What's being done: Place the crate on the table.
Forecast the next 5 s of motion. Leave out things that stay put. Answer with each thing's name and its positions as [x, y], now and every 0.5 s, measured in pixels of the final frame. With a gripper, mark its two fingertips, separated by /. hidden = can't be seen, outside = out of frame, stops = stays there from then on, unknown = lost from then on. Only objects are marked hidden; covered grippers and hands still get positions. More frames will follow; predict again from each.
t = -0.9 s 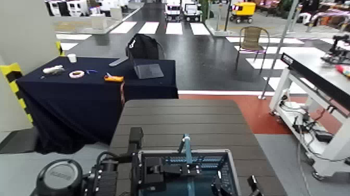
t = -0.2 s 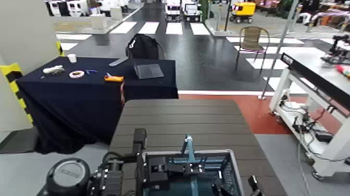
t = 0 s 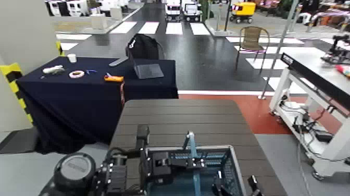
blue plastic crate with handle: [195, 175] [195, 160] [201, 158] [198, 157] [198, 165] [196, 168] stops
robot's left gripper: [205, 163]/[205, 162] [205, 142]/[205, 141] [209, 140]/[209, 139] [209, 139]/[209, 139] [208, 141]/[208, 140] [202, 142]/[204, 138] [192, 145]/[198, 137] [166, 129]/[179, 124] [131, 127]/[152, 124] [107, 138]/[136, 137] [100, 154]/[132, 153]

